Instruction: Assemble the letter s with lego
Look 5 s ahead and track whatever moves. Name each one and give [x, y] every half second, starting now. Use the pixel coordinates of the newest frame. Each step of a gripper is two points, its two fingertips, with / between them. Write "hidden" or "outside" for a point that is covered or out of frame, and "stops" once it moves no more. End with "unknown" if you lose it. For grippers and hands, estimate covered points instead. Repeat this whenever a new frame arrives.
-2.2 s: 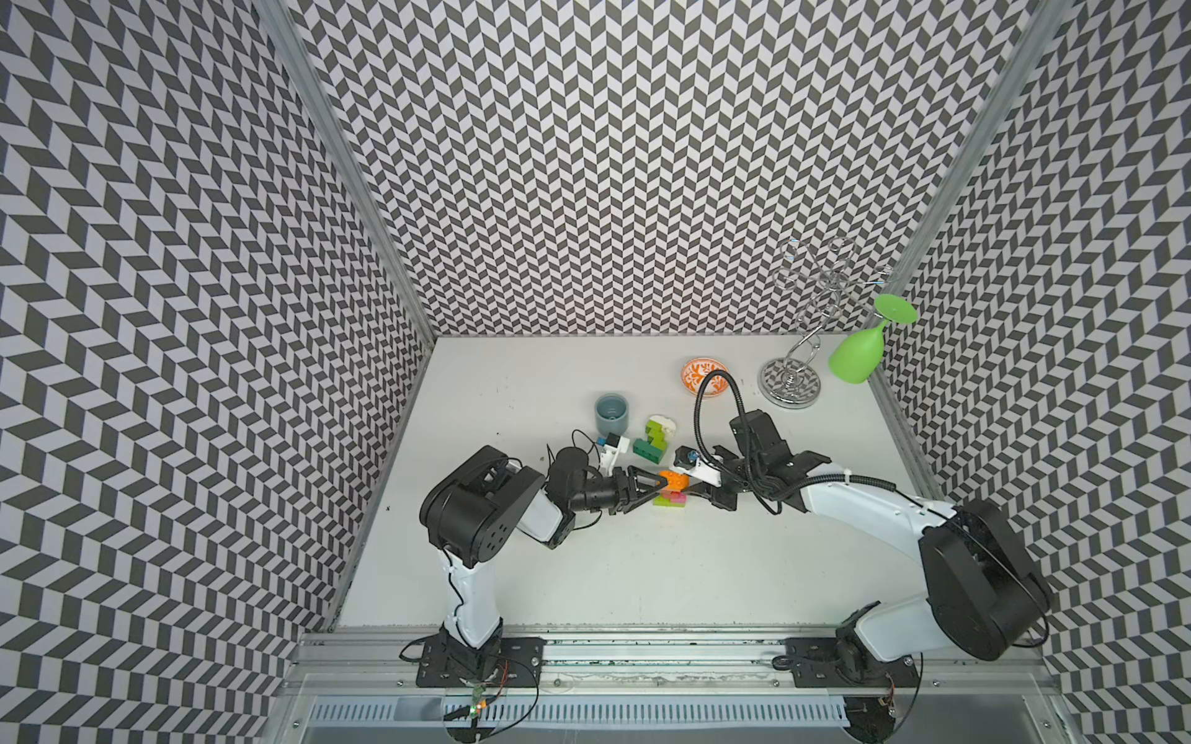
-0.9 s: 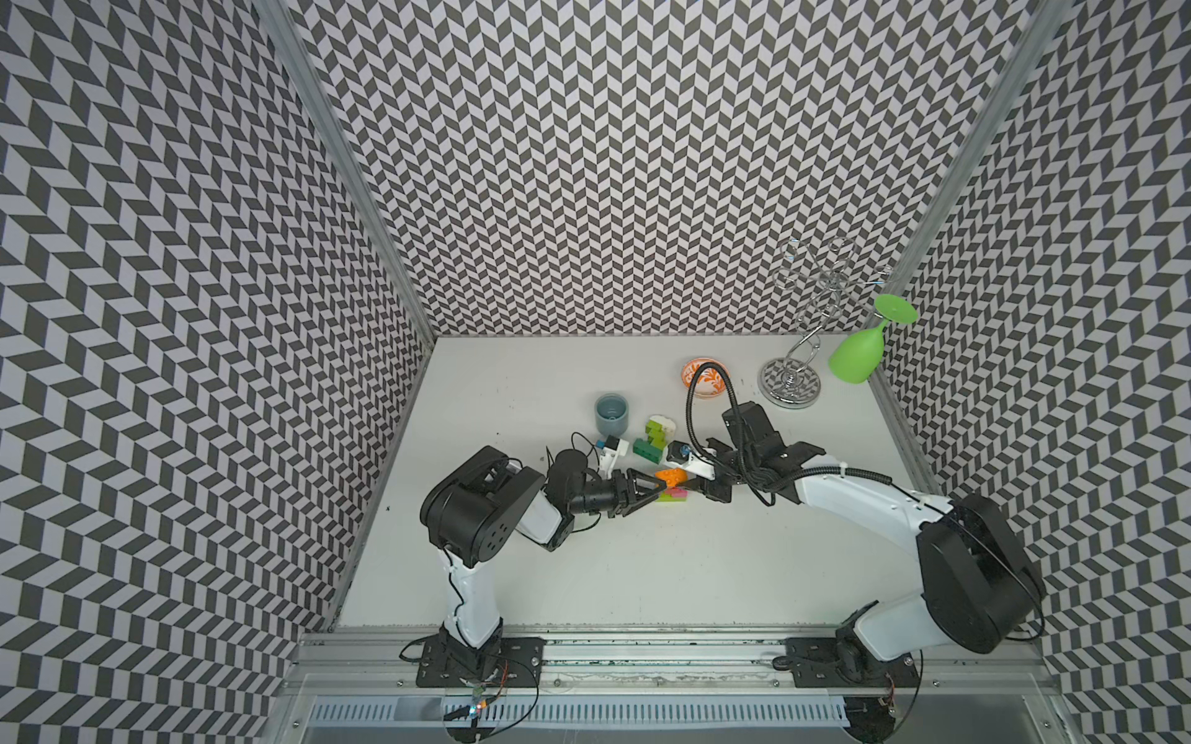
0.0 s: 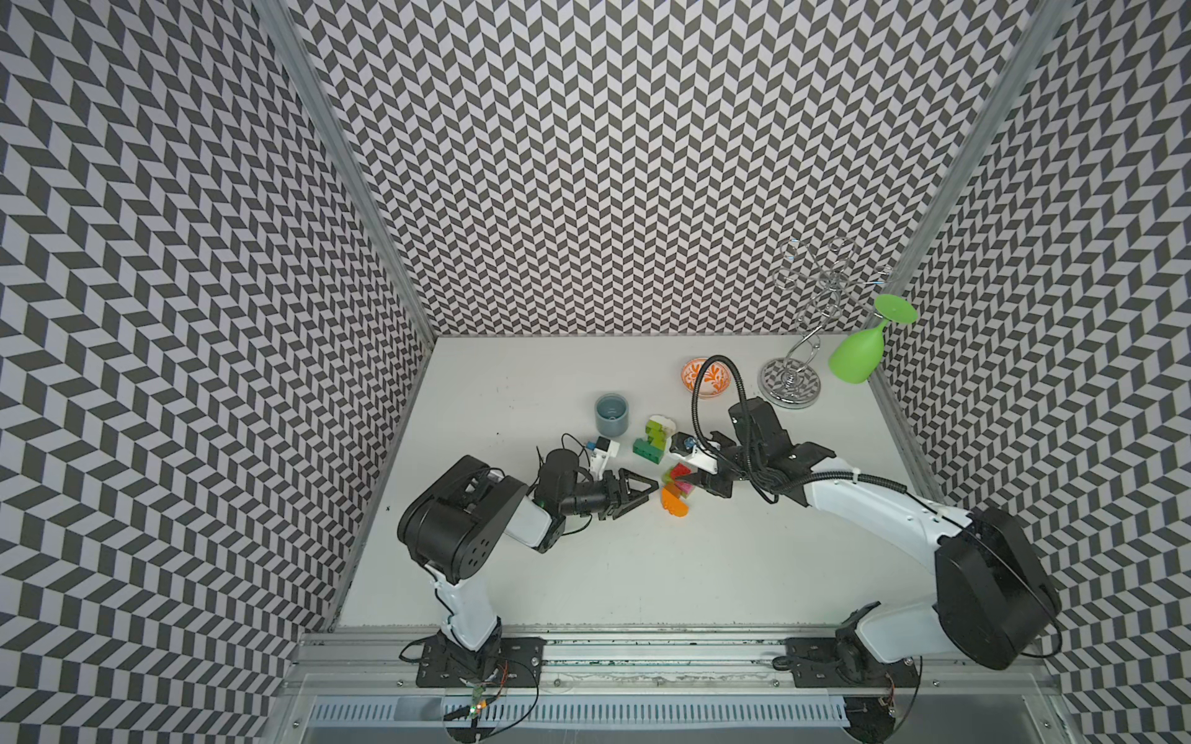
lime, pink and red lego stack: [679, 482] [678, 482] [677, 483] [677, 483] [677, 482] [678, 482] [680, 483] [674, 493] [661, 507] [649, 522] [644, 528]
robot's left gripper: [649, 497]/[658, 487] [592, 469]/[608, 459] [571, 483]/[590, 472] [564, 485]/[583, 473] [559, 481]/[577, 469] stops
robot's right gripper: [676, 479]/[678, 457] [664, 498]/[671, 477] [662, 458]/[677, 437] [672, 477]/[689, 457] [665, 476]/[682, 456] [675, 475]/[683, 466] [679, 472]/[687, 461] [650, 512]/[653, 499] [638, 535]/[641, 510] [652, 495]/[666, 465] [663, 512]/[682, 489]

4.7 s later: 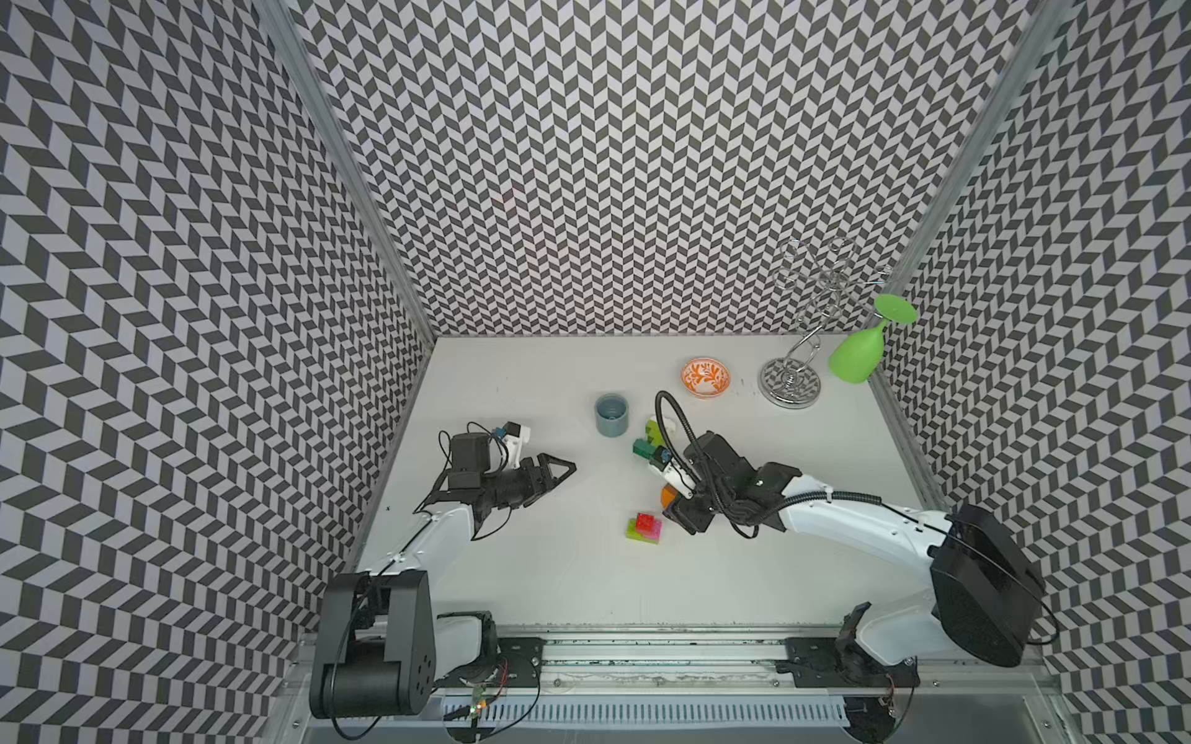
orange lego piece: [672, 498] [672, 498] [672, 498] [668, 491] [663, 484] [663, 491] [663, 495] [664, 494] [664, 491] [666, 469] [664, 472]
robot's left gripper: [558, 480]/[575, 467] [558, 479]/[575, 467] [558, 479]/[575, 467] [591, 476]/[610, 471] [632, 470]/[647, 466] [646, 481]/[660, 475] [653, 488]/[665, 482] [656, 492]/[664, 488] [656, 491]/[662, 487] [656, 468]/[663, 460] [655, 472]/[662, 463]
robot's right gripper: [664, 513]/[681, 486] [665, 511]/[684, 490] [672, 513]/[679, 505] [671, 489]/[676, 483] [667, 498]/[669, 492] [669, 504]/[671, 497] [667, 508]/[669, 501] [668, 507]/[670, 500] [674, 499]/[686, 471] [673, 510]/[692, 476] [666, 499]/[684, 468]

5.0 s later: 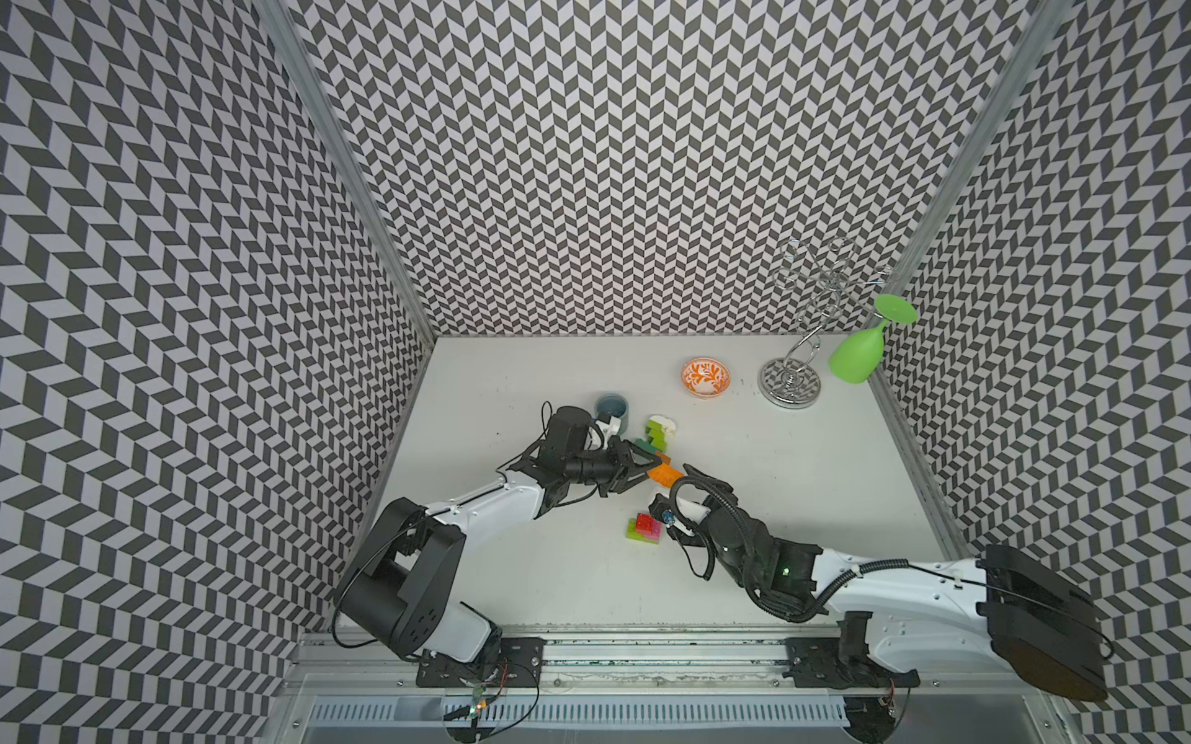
orange lego piece: [664, 472] [662, 471] [658, 470] [656, 467] [649, 459] [642, 469] [642, 491] [640, 500] [643, 510] stops
robot's left gripper: [655, 472]/[662, 463] [654, 472]/[661, 463] [653, 474]/[660, 463] [648, 477]/[665, 456] [599, 433]/[616, 414] [603, 522]/[612, 514] [615, 520]/[623, 518] [624, 523]/[633, 523] [625, 527]/[635, 526] stops
robot's right gripper: [666, 498]/[685, 467] [656, 493]/[670, 464] [657, 478]/[663, 466] [659, 478]/[665, 465] [654, 469]/[660, 454] [642, 480]/[646, 465] [642, 500]/[646, 486] [641, 508]/[644, 495] [645, 521]/[648, 507] stops

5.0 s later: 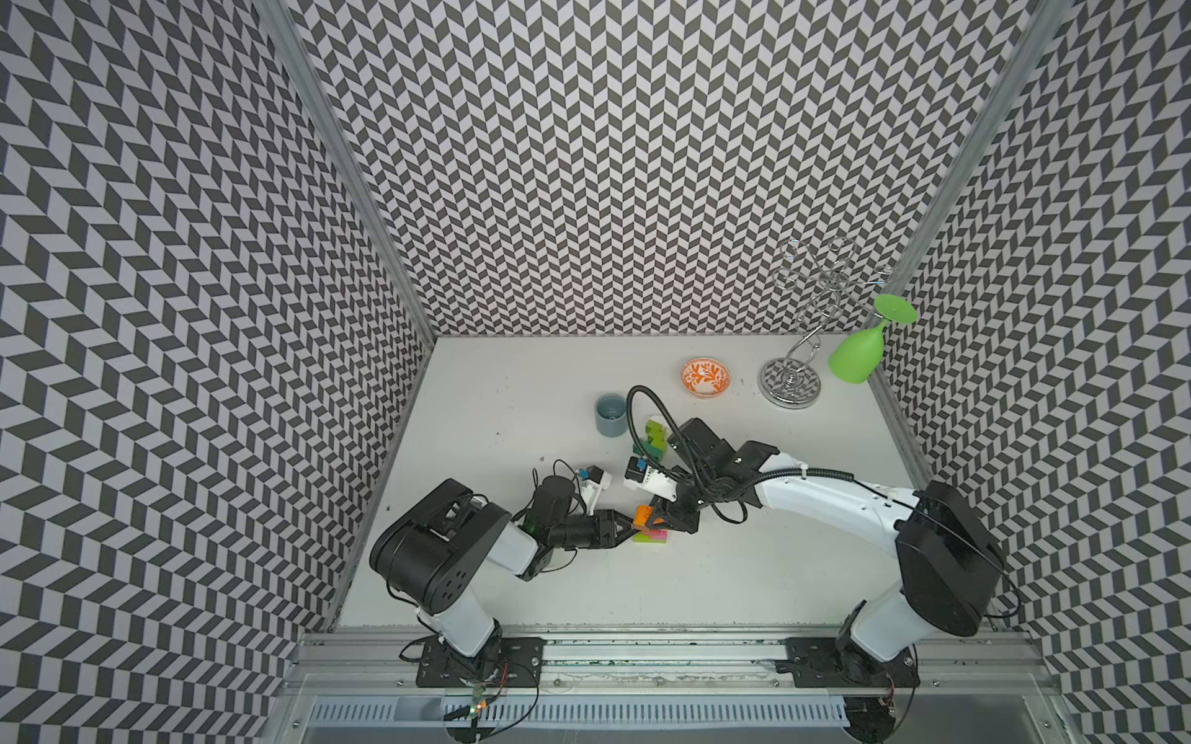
lime, pink and red lego stack: [649, 532] [656, 530] [661, 530] [663, 528] [663, 528] [663, 528] [663, 528] [664, 525] [662, 520] [668, 514] [676, 510]
robot's left gripper: [632, 530]/[642, 529] [637, 529]/[648, 529] [636, 529]/[647, 528] [589, 478]/[605, 477] [571, 483]/[591, 478] [568, 485]/[590, 479] [568, 487]/[591, 481] [569, 486]/[591, 480] [569, 486]/[591, 479] [586, 492]/[607, 488] [628, 507]/[652, 507]
robot's right gripper: [648, 525]/[650, 512] [652, 524]/[654, 511] [659, 521]/[661, 507] [629, 509]/[631, 495] [618, 530]/[621, 516] [624, 511]/[630, 481] [649, 526]/[653, 495] [656, 526]/[657, 509] [652, 512]/[654, 498] [661, 517]/[664, 503] [669, 514]/[672, 500]

